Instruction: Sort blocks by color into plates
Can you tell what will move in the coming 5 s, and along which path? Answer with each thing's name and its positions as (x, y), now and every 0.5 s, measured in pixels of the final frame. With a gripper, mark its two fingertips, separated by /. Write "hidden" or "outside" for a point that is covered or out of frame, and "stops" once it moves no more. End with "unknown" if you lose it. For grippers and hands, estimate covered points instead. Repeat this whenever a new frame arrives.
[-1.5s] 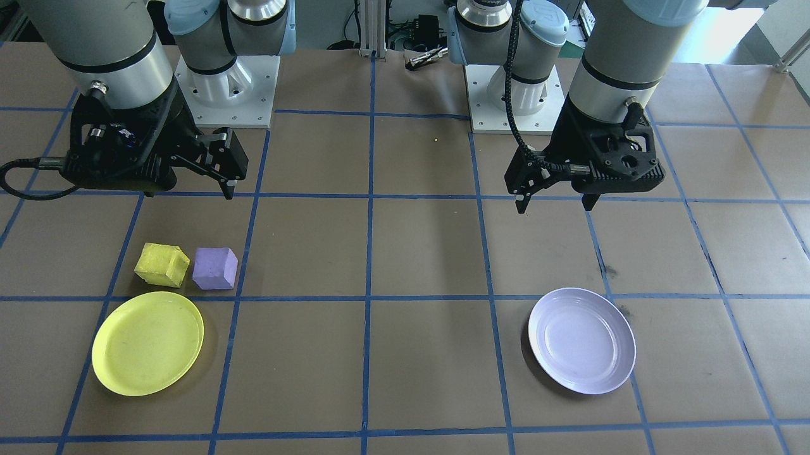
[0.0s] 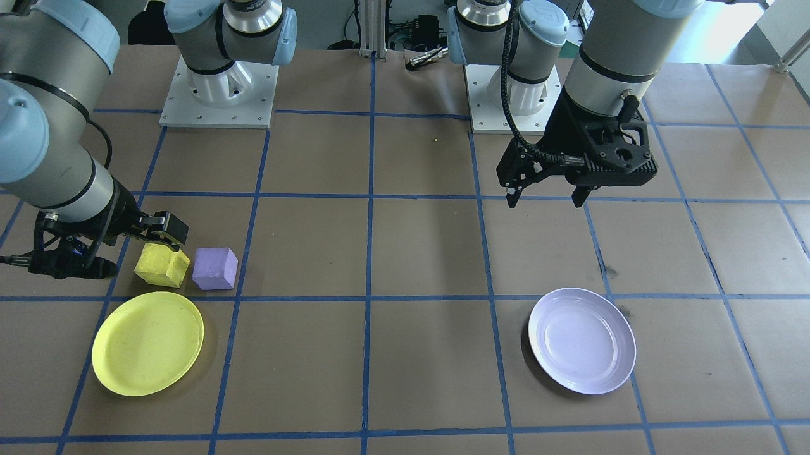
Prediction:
yellow block: (162, 264) (155, 268) (147, 273) (141, 279) (145, 327) (154, 336) (163, 337) stops
purple block: (215, 268) (215, 268) (215, 268) (215, 268) (215, 268) (215, 268) (215, 268) (216, 269) (216, 271) (248, 268) (326, 258)
left gripper: (175, 249)/(106, 254) (169, 257)/(110, 261) (164, 264)/(113, 268) (160, 274)/(117, 277) (164, 321)/(122, 323) (172, 329)/(122, 334) (183, 327)/(124, 333) (204, 302)/(152, 308) (224, 278)/(179, 282) (268, 260)/(227, 263) (345, 252)/(306, 254)

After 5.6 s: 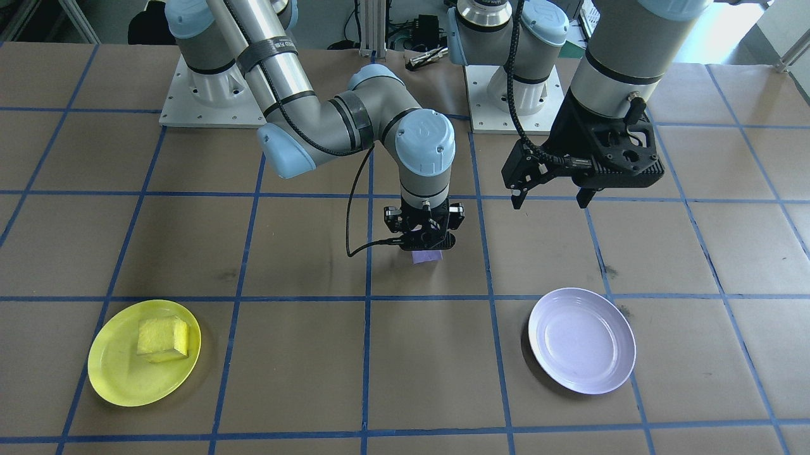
purple block: (427, 245) (427, 241) (428, 237) (429, 234) (429, 234) (429, 235) (427, 238) (426, 241) (454, 252) (498, 266) (539, 282)
left gripper: (445, 243)/(409, 243) (387, 212)/(340, 209) (329, 182)/(272, 174) (288, 157)/(223, 148) (284, 144)/(217, 138) (283, 135)/(214, 131) (283, 134)/(215, 130) (284, 133)/(216, 129) (283, 130)/(214, 127) (281, 127)/(211, 124) (278, 124)/(209, 121)
right gripper: (516, 209)/(582, 207) (491, 211)/(553, 212) (465, 214)/(524, 217) (440, 218)/(496, 222) (418, 224)/(472, 228) (403, 230)/(454, 234) (404, 235)/(450, 238) (406, 240)/(446, 241) (434, 250)/(474, 252) (479, 263)/(520, 266) (519, 278)/(562, 282)

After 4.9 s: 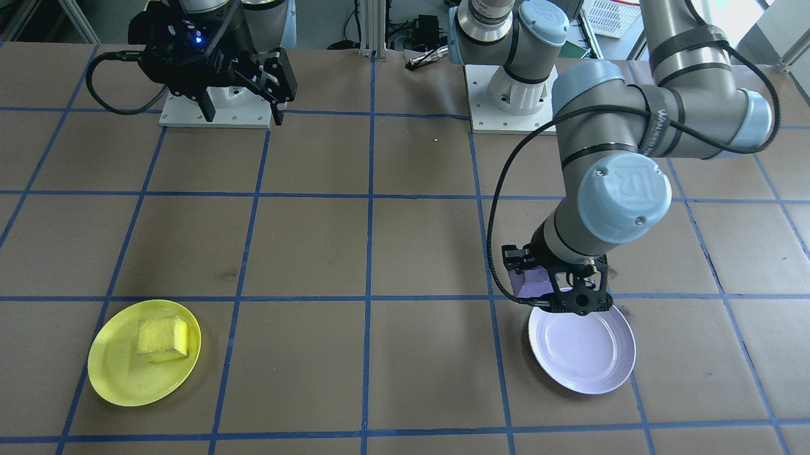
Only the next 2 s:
purple block: (535, 278) (555, 303) (575, 328) (587, 349) (582, 359)
right gripper: (515, 274)/(558, 278) (535, 296)/(579, 303) (555, 318)/(599, 328) (573, 327)/(625, 339) (580, 312)/(651, 324)

